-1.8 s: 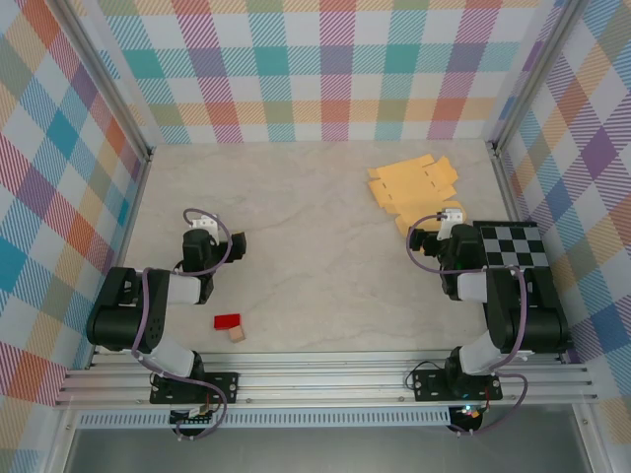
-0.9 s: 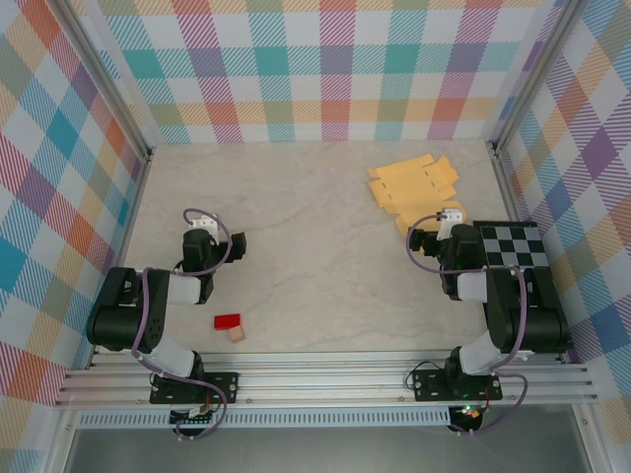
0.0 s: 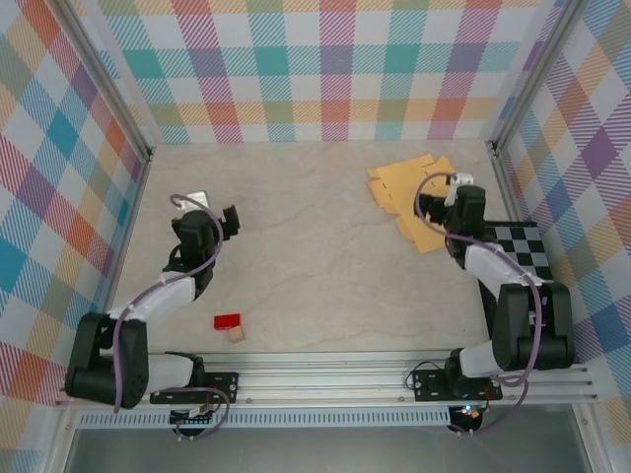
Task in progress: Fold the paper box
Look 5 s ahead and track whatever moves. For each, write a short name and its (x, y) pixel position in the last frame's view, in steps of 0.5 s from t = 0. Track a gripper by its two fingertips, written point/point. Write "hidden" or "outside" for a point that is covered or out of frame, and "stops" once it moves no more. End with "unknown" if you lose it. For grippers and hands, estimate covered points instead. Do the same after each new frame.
yellow paper box: (420, 203) (420, 203) (420, 203) (399, 234) (379, 265) (375, 271) (375, 272) (372, 259) (359, 238) (347, 238) (343, 241)
robot's left gripper: (190, 216)/(226, 209) (189, 231)/(213, 208) (236, 234)/(262, 216) (244, 236)/(270, 218) (256, 247)/(283, 231) (269, 252)/(298, 238) (309, 248)/(331, 242) (327, 242)/(328, 242) (315, 193)/(316, 193) (305, 216)/(305, 216) (301, 217)/(302, 217)
robot's right gripper: (423, 196)/(457, 200) (414, 187)/(444, 198) (406, 208)/(435, 220) (399, 224)/(428, 237) (360, 275)/(391, 289) (356, 219)/(392, 216) (375, 195)/(407, 188) (361, 200)/(388, 185) (360, 183)/(369, 162) (368, 200)/(369, 179) (370, 204)/(370, 188)

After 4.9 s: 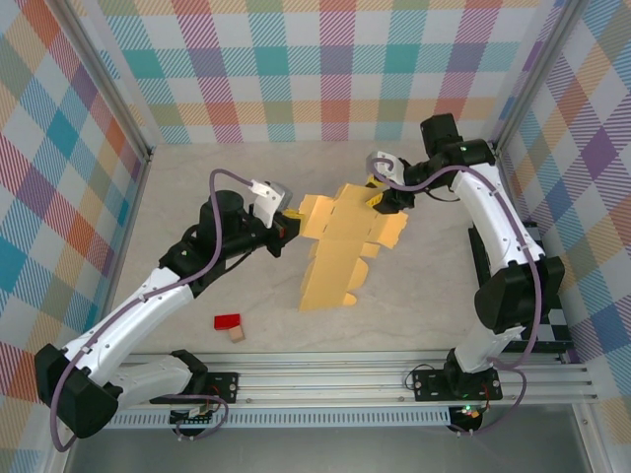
yellow paper box: (344, 242) (340, 234) (337, 226) (333, 218) (332, 233) (330, 248) (330, 249) (334, 251) (336, 255) (340, 261) (345, 267)
robot's left gripper: (302, 217)/(302, 217) (298, 215)/(299, 215) (242, 181)/(263, 179) (281, 154)/(300, 157) (282, 173)/(298, 184) (308, 191)/(317, 201) (318, 197)/(325, 207) (334, 208)/(341, 218) (338, 211)/(340, 213) (287, 232)/(303, 240) (270, 258)/(283, 258)
robot's right gripper: (368, 204)/(368, 187) (373, 204)/(373, 200) (377, 190)/(377, 189) (371, 197)/(371, 197) (369, 218)/(369, 218) (368, 219)/(368, 219) (367, 217)/(367, 217) (368, 217)/(368, 217) (369, 216)/(369, 216) (372, 220)/(372, 220) (367, 227)/(367, 227)

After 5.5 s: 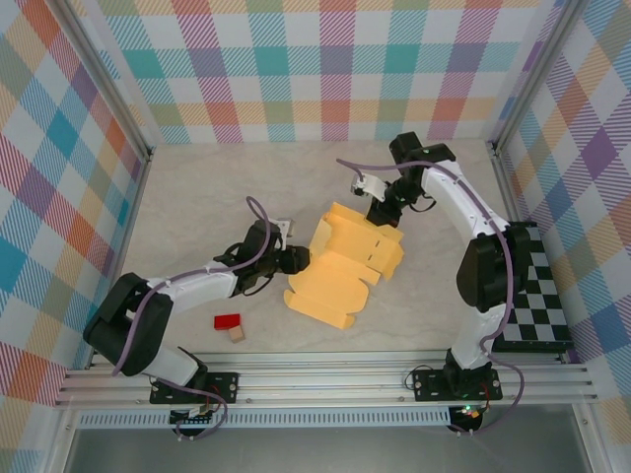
yellow paper box: (342, 265) (341, 261) (348, 270) (356, 280) (363, 289) (364, 287) (365, 285) (364, 282) (360, 278) (358, 279) (340, 275)
robot's left gripper: (297, 254)/(308, 255) (301, 254)/(313, 254) (279, 241)/(292, 242) (302, 254)/(314, 258) (300, 266)/(312, 271) (309, 278)/(322, 285) (317, 268)/(330, 274) (318, 261)/(332, 266) (320, 256)/(335, 261) (322, 249)/(333, 252) (316, 243)/(318, 243)
robot's right gripper: (366, 221)/(366, 221) (367, 226)/(367, 225) (370, 235)/(370, 235) (366, 240)/(366, 240) (365, 245)/(365, 245) (364, 245)/(364, 245) (367, 247)/(367, 247) (367, 245)/(367, 245) (366, 246)/(366, 246) stops

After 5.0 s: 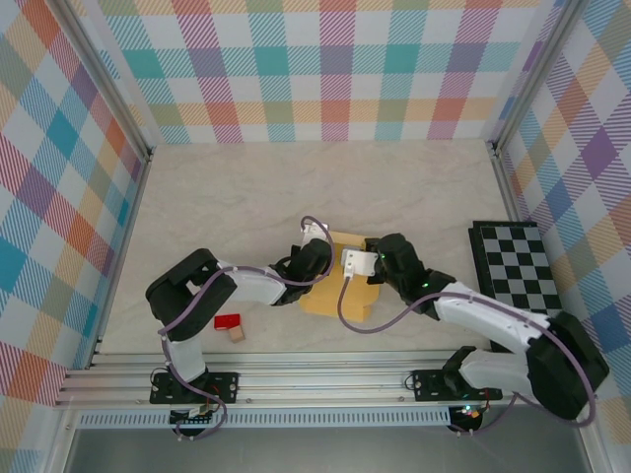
yellow paper box: (340, 275) (340, 272) (337, 272) (329, 273) (324, 272) (315, 278) (311, 272) (306, 273) (304, 270) (305, 263) (307, 265)
robot's left gripper: (316, 243)/(319, 243) (311, 241)/(313, 241) (306, 243)/(314, 245) (288, 249)/(302, 252) (284, 247)/(303, 249) (270, 249)/(290, 252) (273, 243)/(294, 246) (273, 255)/(289, 258) (277, 251)/(280, 252) stops
robot's right gripper: (363, 250)/(365, 244) (361, 228)/(371, 219) (355, 232)/(365, 226) (356, 231)/(365, 227) (355, 232)/(364, 228) (353, 237)/(362, 232) (352, 244)/(360, 239) (348, 245)/(356, 240) (346, 239)/(355, 234) (351, 220)/(362, 216) (341, 231)/(350, 225)

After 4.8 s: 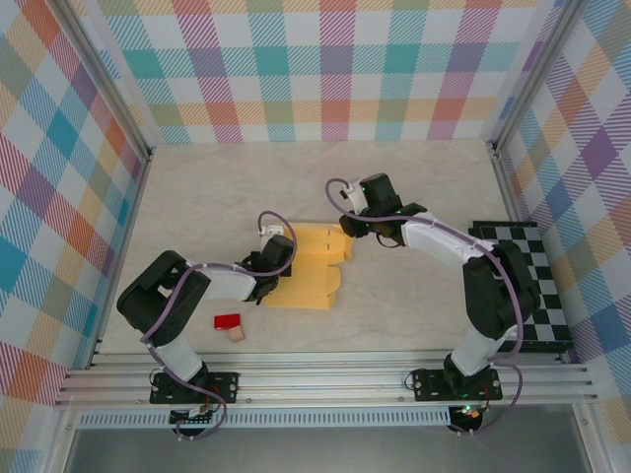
robot's right gripper: (344, 222)/(354, 216) (331, 233)/(341, 226) (335, 235)/(346, 231) (349, 238)/(359, 236) (341, 252)/(350, 252) (340, 251)/(349, 252) (322, 251)/(331, 253) (313, 253)/(321, 254) (316, 255)/(326, 256) (367, 225)/(379, 224) (351, 239)/(361, 235)

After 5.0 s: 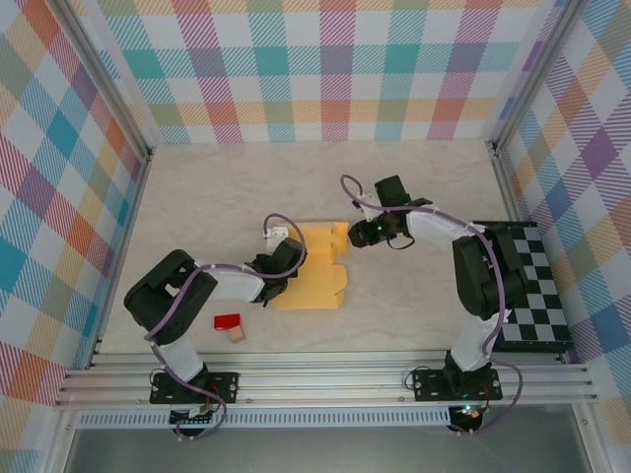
yellow paper box: (311, 265) (311, 265) (312, 263) (316, 262) (321, 263) (324, 265) (324, 263) stops
robot's right gripper: (351, 239)/(362, 235) (336, 247)/(345, 242) (328, 246)/(338, 243) (335, 242)/(336, 242) (345, 245)/(345, 245) (344, 248)/(346, 248) (342, 248)/(349, 249) (350, 236)/(359, 238) (337, 239)/(347, 239) (337, 247)/(347, 247) (342, 249)/(344, 249)

